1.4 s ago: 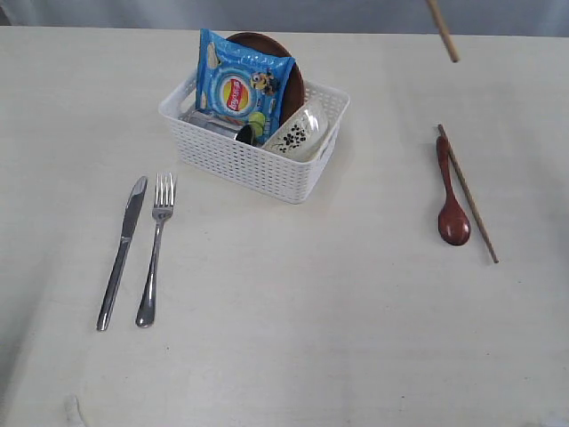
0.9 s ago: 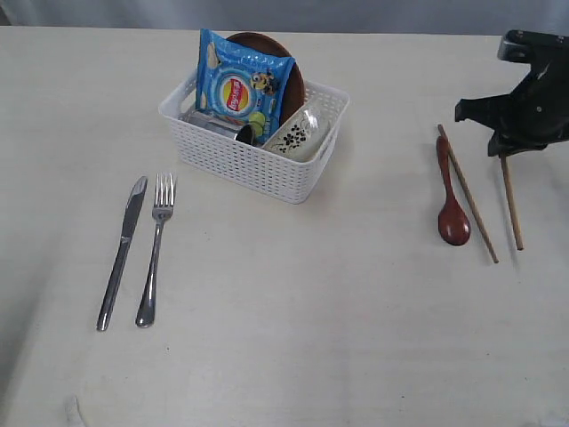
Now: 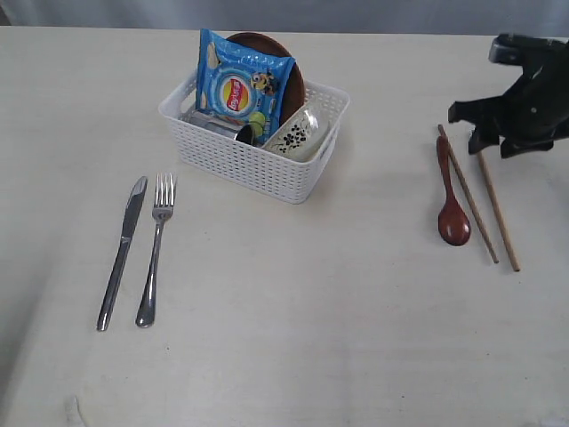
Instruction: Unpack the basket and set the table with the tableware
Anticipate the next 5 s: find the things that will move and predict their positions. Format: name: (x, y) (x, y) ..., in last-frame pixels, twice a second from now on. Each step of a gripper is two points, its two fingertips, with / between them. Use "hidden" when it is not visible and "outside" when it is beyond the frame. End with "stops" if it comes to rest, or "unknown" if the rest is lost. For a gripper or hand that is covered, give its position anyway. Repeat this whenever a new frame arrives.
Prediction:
blue chips bag: (241, 87) (241, 87) (241, 87) (241, 87) (241, 89) (238, 38) (314, 1) (397, 37) (421, 53) (432, 61) (435, 67)
brown wooden plate: (260, 82) (260, 82) (260, 82) (259, 82) (256, 84) (259, 35) (332, 0) (406, 47) (428, 66) (438, 74) (438, 81)
steel cup: (221, 133) (221, 133) (221, 133) (221, 133) (220, 134) (222, 132) (231, 122) (239, 114) stops
robot's right gripper: (469, 146)/(502, 151) (355, 13)/(387, 10) (251, 32)/(284, 21) (256, 70)/(285, 54) (268, 80)/(277, 75) (272, 12)/(282, 5) outside (449, 42)/(457, 50) (448, 78)/(453, 87) (462, 86)/(468, 94) (467, 86)/(486, 103)

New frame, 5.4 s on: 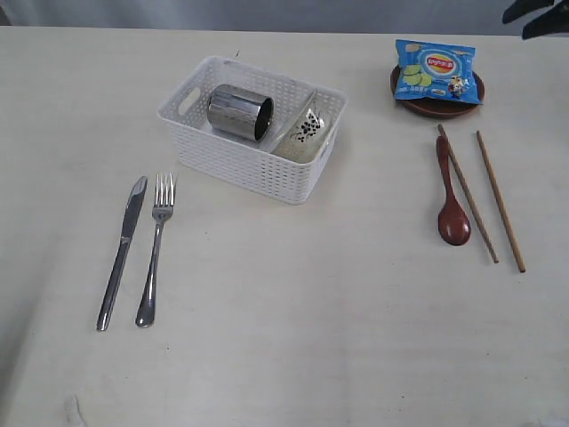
white ceramic bowl: (299, 135) (299, 135) (299, 135) (299, 135) (298, 131) (292, 110) (287, 89) (270, 153) (253, 226) (246, 243) (241, 246)
robot's right gripper: (500, 18)/(519, 35) outside/(414, 4) (279, 48)/(310, 48) (263, 51)/(296, 50) (307, 104)/(338, 99) (289, 104)/(320, 103) (319, 95)/(322, 95) (300, 18)/(305, 17) (277, 215)/(280, 214) (283, 218)/(286, 217) (273, 230)/(288, 227)

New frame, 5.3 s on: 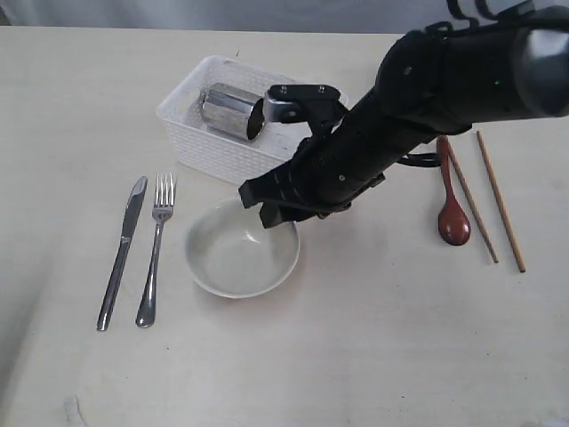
steel cup: (234, 111) (234, 111) (234, 111) (236, 113) (249, 105) (218, 82) (174, 55) (165, 77) (164, 110) (170, 125) (164, 124)
white plastic basket: (253, 130) (253, 130) (253, 130) (256, 131) (263, 127) (283, 115) (306, 102) (310, 99) stops
robot's right gripper: (262, 218)/(293, 212) (213, 40)/(245, 52) (242, 82)/(267, 99) (239, 95)/(262, 112) (241, 91)/(246, 94) (306, 59)/(309, 61) (178, 36)/(181, 36) (132, 63)/(136, 61) (139, 115)/(142, 113) (145, 128)/(148, 127) (140, 131)/(159, 120)

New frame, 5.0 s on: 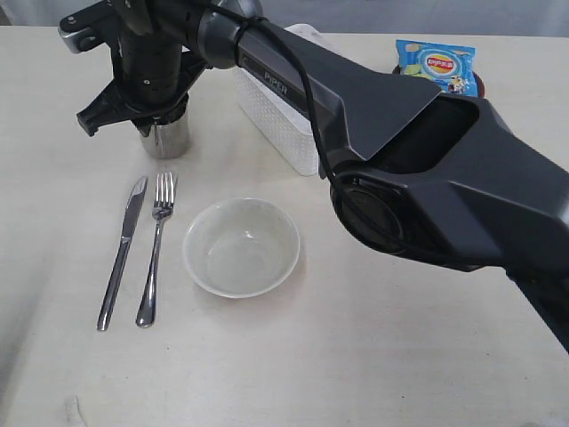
robot's right gripper: (140, 131)/(159, 120) (146, 127)/(167, 115) (126, 113)/(161, 95) (85, 20)/(85, 20) (1, 27)/(1, 27) outside outside (434, 93)/(458, 94) (427, 133)/(450, 134) (428, 162)/(450, 161) (433, 165)/(455, 168)

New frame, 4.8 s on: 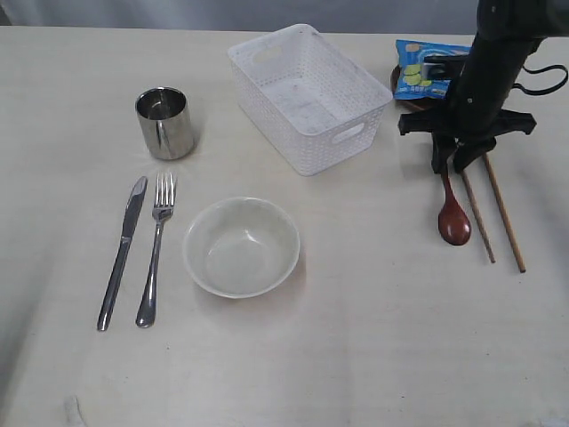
dark red wooden spoon: (451, 193) (449, 190) (451, 185) (379, 128) (318, 138) (262, 182) (227, 212) (222, 223) (218, 233) stops
robot's right gripper: (433, 172)/(455, 172) (424, 150)/(445, 153) (427, 139)/(440, 141) (374, 36)/(386, 41) (173, 96)/(188, 91) (150, 163)/(161, 152) (154, 174)/(164, 162) (144, 180)/(169, 149) (209, 78)/(234, 55) (421, 66)/(447, 65) (446, 169)/(471, 168)

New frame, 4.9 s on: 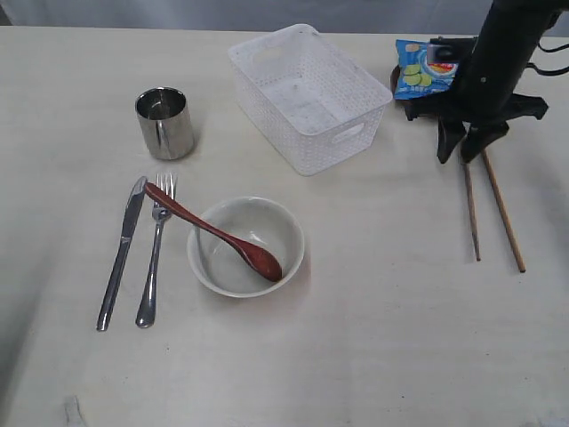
brown wooden chopstick: (469, 192) (469, 193) (469, 193) (442, 185) (318, 135) (230, 229) (227, 258) (240, 254) (257, 255) (261, 257) (250, 255)
robot's right gripper: (437, 163)/(463, 163) (450, 164)/(476, 163) (444, 177)/(468, 176) (426, 158)/(430, 158) (270, 96)/(275, 97) (213, 192)/(218, 192) (217, 220)/(222, 221) (226, 207)/(231, 207) (246, 215)/(251, 215) (240, 225)/(263, 226) (215, 183)/(256, 186)

